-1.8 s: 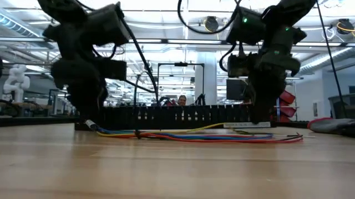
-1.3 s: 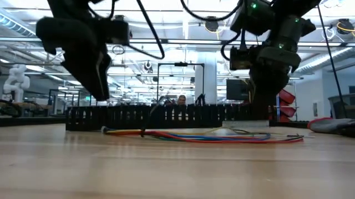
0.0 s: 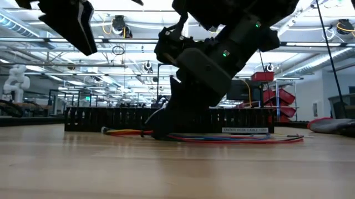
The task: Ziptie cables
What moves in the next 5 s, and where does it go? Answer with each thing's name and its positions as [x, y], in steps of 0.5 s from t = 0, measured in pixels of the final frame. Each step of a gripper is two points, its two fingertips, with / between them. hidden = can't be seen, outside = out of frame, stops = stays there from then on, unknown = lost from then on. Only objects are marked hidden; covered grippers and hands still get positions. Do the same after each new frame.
multicolored wire bundle: [202, 137] [202, 136] [205, 118] [204, 87] [200, 69] [204, 69] [202, 66] [186, 64] [186, 62] [190, 60] [194, 57]
black zip tie: [151, 117] [151, 117] [165, 96] [156, 61] [148, 36] [159, 34] [160, 36] [162, 23] hidden hidden hidden
robot's left gripper: [93, 52]/[87, 54] [90, 80]/[83, 85] [104, 69]/[92, 70] [109, 62]/[94, 62] [116, 76]/[103, 80] [114, 77]/[113, 78] [113, 68]/[113, 68] [113, 34]/[113, 34] [128, 1]/[128, 2] outside outside
robot's right gripper: [153, 135]/[156, 133] [165, 157]/[165, 157] [181, 120]/[181, 120] [168, 69]/[168, 69] [164, 47]/[164, 47] [174, 48]/[174, 48] [175, 49]/[175, 49] [189, 29]/[191, 30] [182, 16]/[192, 17] [178, 28]/[197, 28] [176, 38]/[196, 35]

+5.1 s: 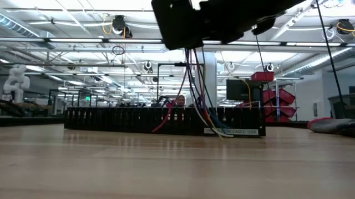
multicolored wire bundle: [194, 56] [198, 45] [192, 37] [184, 30] [180, 70] [190, 83] [192, 92] [190, 100] [187, 109] [186, 116] [187, 120]
black zip tie: hidden hidden hidden [141, 9] [141, 54] [150, 76] [147, 92] [142, 99] [139, 106] [142, 106] [150, 99]
robot's left gripper: outside outside outside [107, 38]/[107, 38] [104, 64]/[104, 65] [107, 84]/[107, 84] [107, 103]/[107, 103] [101, 106]/[101, 106] [99, 109]/[97, 111] [98, 109]/[95, 112] [104, 104]/[103, 106]
robot's right gripper: [175, 41]/[194, 37] [181, 43]/[185, 43] [185, 33]/[185, 33] [191, 5]/[191, 5] [192, 78]/[192, 78] [219, 95]/[219, 95] [225, 106]/[225, 106] [220, 110]/[220, 110] [220, 109]/[221, 105] [226, 110]/[227, 107] [219, 87]/[222, 84]

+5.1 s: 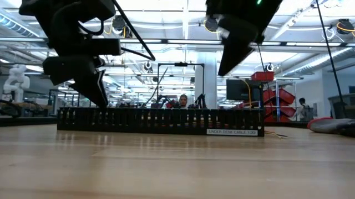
black slotted cable tray: [161, 121] [164, 121] [166, 121] [166, 121] [166, 121] [164, 121] [155, 121] [147, 121] stops
multicolored wire bundle: [187, 121] [191, 122] [194, 122] [194, 122] [194, 122] [193, 122] [187, 122] [183, 122] stops
black zip tie: [151, 98] [154, 98] [156, 98] [156, 98] [156, 98] [153, 99] [136, 106] [140, 100] stops
robot's left gripper: [104, 104]/[103, 106] [121, 104]/[120, 106] [125, 98]/[123, 101] [129, 87]/[129, 90] [141, 90]/[139, 92] [137, 106]/[135, 107] [126, 122]/[124, 123] [130, 101]/[128, 103] [129, 80]/[128, 80] [126, 91]/[123, 91] [132, 100]/[130, 99]
robot's right gripper: [220, 76]/[223, 75] [197, 61]/[200, 61] [173, 75]/[175, 74] [213, 74]/[213, 74] [187, 48]/[187, 48] [187, 46]/[187, 46] [186, 46]/[186, 46] [175, 58]/[175, 58] [168, 80]/[168, 81] [159, 80]/[161, 83] [156, 76]/[158, 79]

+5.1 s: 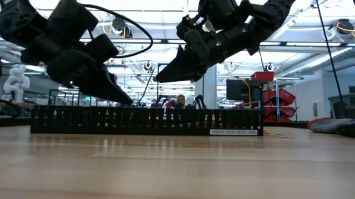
black slotted cable tray: [147, 121] [147, 121] [148, 121] [149, 121] [149, 121] [149, 121] [152, 120] [153, 120] [157, 118] [162, 116] [161, 116]
multicolored wire bundle: [183, 122] [183, 122] [184, 121] [184, 121] [184, 121] [185, 121] [187, 121] [189, 121] [192, 118] [197, 115] [197, 115]
black zip tie: [140, 100] [140, 100] [141, 101] [141, 101] [141, 101] [141, 100] [142, 101] [141, 94] [140, 90] [145, 98] [146, 103]
robot's left gripper: [130, 102]/[127, 102] [127, 108]/[124, 108] [134, 109]/[131, 110] [133, 110]/[133, 110] [131, 110]/[131, 110] [131, 110]/[131, 110] [134, 108]/[134, 108] [134, 108]/[134, 108] [134, 107]/[134, 107] [140, 95]/[140, 95] [138, 99]/[138, 99]
robot's right gripper: [156, 77]/[158, 79] [156, 77]/[158, 80] [155, 74]/[157, 77] [149, 78]/[152, 81] [144, 88]/[148, 92] [143, 85]/[144, 87] [146, 91]/[148, 93] [140, 100]/[141, 100] [140, 101]/[140, 101] [145, 111]/[145, 111] [141, 103]/[141, 103]

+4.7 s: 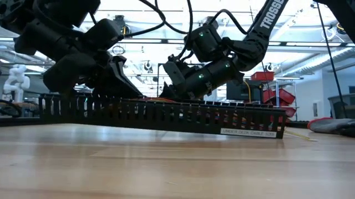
multicolored wire bundle: [199, 113] [196, 116] [199, 121] [200, 122] [200, 122] [200, 122] [199, 122] [197, 120] [203, 122] stops
black zip tie: [148, 104] [144, 103] [149, 106] [150, 106] [149, 104] [148, 105] [145, 107] [145, 107] [148, 112] stops
robot's left gripper: [139, 97]/[139, 97] [138, 99]/[138, 99] [141, 114]/[141, 114] stops
robot's right gripper: [146, 112]/[146, 112] [141, 98]/[142, 100] [151, 89]/[153, 92] [152, 94]/[152, 94] [149, 103]/[149, 103] [148, 101]/[148, 101] [145, 105]/[145, 105] [147, 109]/[147, 109] [154, 120]/[154, 120] [155, 105]/[155, 105] [151, 94]/[151, 94]

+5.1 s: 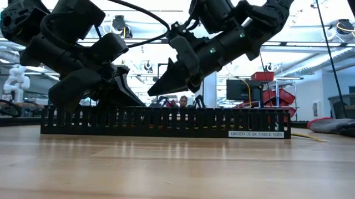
black slotted cable tray: [166, 122] [167, 122] [168, 122] [173, 122] [171, 122] [171, 122] [175, 117] [173, 120] stops
multicolored wire bundle: [202, 122] [203, 121] [203, 118] [205, 117] [202, 116] [203, 118] [206, 115] [205, 120] [204, 123] stops
black zip tie: [147, 111] [145, 113] [146, 113] [150, 112] [151, 111] [150, 112] [154, 106] [153, 111] [153, 115] stops
robot's left gripper: [140, 115]/[140, 115] [140, 115]/[140, 115] [141, 111]/[141, 111] [144, 110]/[144, 110] [146, 109]/[146, 109] [148, 106]/[148, 106] [151, 102]/[151, 102] [150, 104]/[150, 104] [157, 92]/[156, 96] [128, 50]/[129, 51] [103, 69]/[106, 71]
robot's right gripper: [149, 93]/[149, 93] [145, 109]/[145, 109] [149, 116]/[149, 116] [149, 116]/[149, 116] [147, 113]/[147, 113] [145, 121]/[145, 121] [148, 110]/[148, 109] [155, 100]/[159, 92] [161, 75]/[166, 70] [198, 70]/[201, 67] [248, 99]/[252, 99]

